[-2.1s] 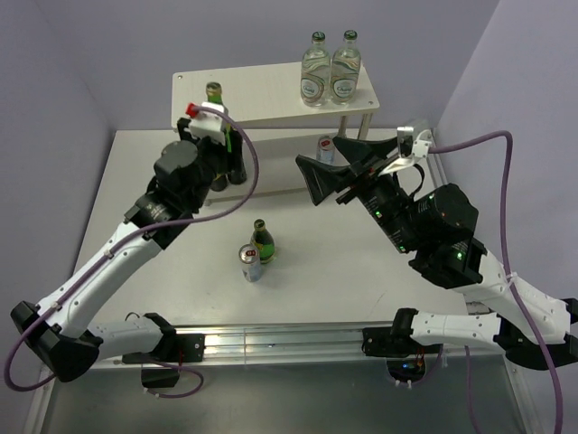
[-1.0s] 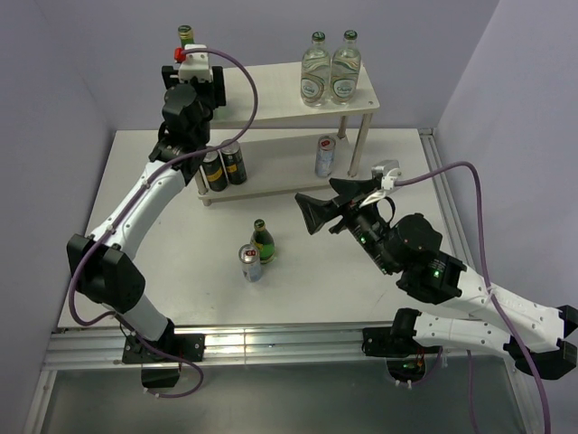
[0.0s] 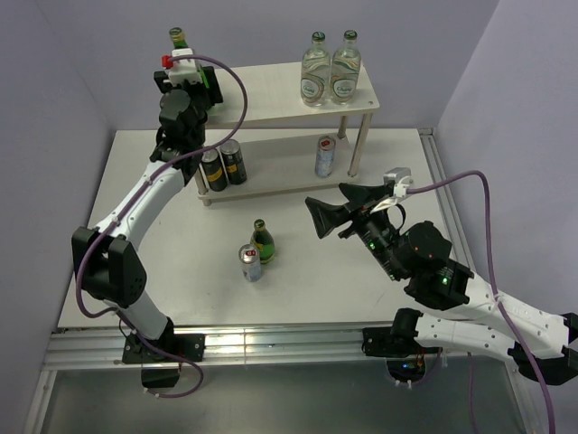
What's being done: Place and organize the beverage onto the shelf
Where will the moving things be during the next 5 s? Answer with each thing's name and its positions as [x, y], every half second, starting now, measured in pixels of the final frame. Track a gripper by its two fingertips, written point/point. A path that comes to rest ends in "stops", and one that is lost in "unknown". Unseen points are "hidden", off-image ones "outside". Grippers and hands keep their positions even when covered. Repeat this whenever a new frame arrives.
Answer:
green glass bottle with yellow label: [262, 243] [262, 243] [262, 243] [262, 243] [262, 243] [262, 243] [262, 243] [262, 243] [262, 243] [261, 230] [270, 182]
robot's left gripper: [182, 76]/[211, 73] [191, 85]/[225, 85] [182, 93]/[218, 91] [184, 138]/[223, 138] [230, 218]/[263, 225] [242, 220]/[274, 227] [247, 222]/[272, 226] [256, 224]/[267, 226] [256, 223]/[265, 225] [257, 212]/[266, 215] [267, 159]/[278, 161]
robot's right gripper: [308, 196]/[339, 183] [313, 198]/[344, 186] [321, 198]/[350, 187] [326, 200]/[355, 189] [322, 205]/[351, 195] [323, 206]/[352, 197] [324, 210]/[353, 201] [325, 210]/[354, 202] [327, 210]/[356, 202] stops

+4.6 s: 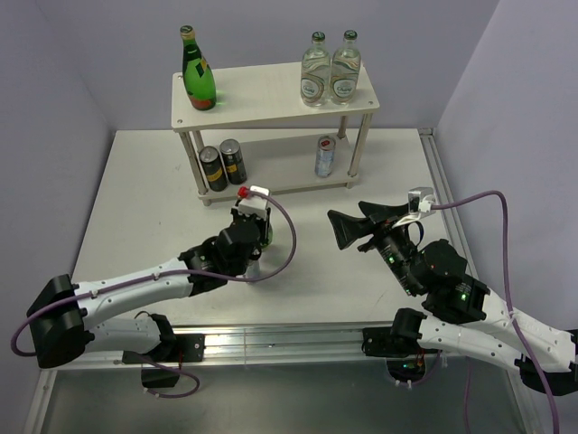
green glass bottle with yellow label: [261, 227] [272, 170] [257, 131] [245, 92] [237, 80] [231, 75] stops
robot's left gripper: [258, 209]/[267, 211] [266, 146]/[277, 148] [248, 100]/[260, 102] [238, 62]/[251, 63] [230, 52]/[242, 53] [216, 44]/[236, 45] [209, 40]/[241, 39] [205, 93]/[251, 95] [226, 216]/[259, 219] [234, 244]/[265, 245] [236, 263]/[266, 265]
robot's right gripper: [328, 209]/[357, 201] [333, 208]/[362, 201] [335, 211]/[364, 204] [334, 212]/[364, 206] [331, 216]/[361, 210] [329, 217]/[359, 210] [329, 217]/[359, 210] [328, 219]/[358, 212] [334, 222]/[363, 216] [336, 225]/[364, 219] [337, 226]/[366, 221]

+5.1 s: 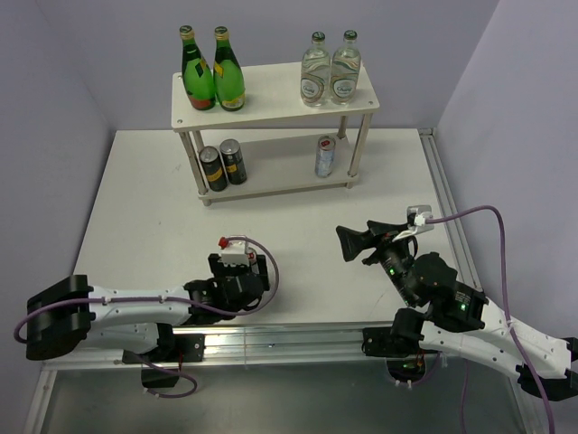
silver and blue can: [249, 264] hidden hidden hidden hidden [308, 160] stops
robot's left gripper: [235, 266]/[265, 266] [245, 262]/[262, 262] [280, 198]/[299, 199] [298, 159]/[315, 161] [301, 164]/[316, 166] [295, 162]/[323, 165] [285, 178]/[315, 182] [263, 207]/[301, 217] [178, 194]/[215, 196] [182, 198]/[221, 201] [182, 198]/[221, 201]
robot's right gripper: [337, 226]/[366, 221] [336, 228]/[365, 223] [335, 229]/[365, 224] [337, 229]/[366, 224] [337, 229]/[366, 225] [336, 230]/[365, 225] [336, 230]/[365, 225] [362, 202]/[389, 196] [390, 206]/[419, 199] stops

